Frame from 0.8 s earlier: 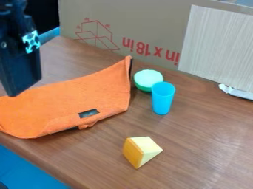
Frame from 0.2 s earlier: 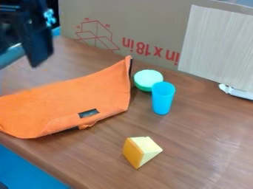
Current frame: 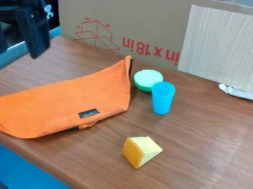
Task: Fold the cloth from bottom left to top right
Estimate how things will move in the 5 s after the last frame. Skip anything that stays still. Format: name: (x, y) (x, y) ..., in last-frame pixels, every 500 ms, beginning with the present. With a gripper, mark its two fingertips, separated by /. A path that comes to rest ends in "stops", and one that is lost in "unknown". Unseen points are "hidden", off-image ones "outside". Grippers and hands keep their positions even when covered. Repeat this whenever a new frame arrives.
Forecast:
orange cloth: (66, 102) (66, 102) (66, 102) (66, 102) (66, 102) (66, 102) (66, 102) (66, 102) (64, 102) (61, 102) (59, 103)
black robot gripper: (35, 58)/(0, 54) (13, 63)/(0, 61) outside outside outside outside outside outside outside outside outside

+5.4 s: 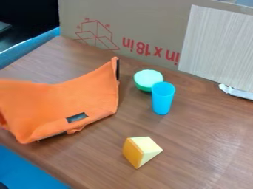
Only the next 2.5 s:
orange cloth: (56, 103) (65, 98) (75, 92) (84, 90) (93, 89) (101, 89)
black robot gripper: outside outside (81, 39)/(77, 41) (92, 45)/(88, 46) (110, 55)/(106, 56) (124, 63)/(120, 64)

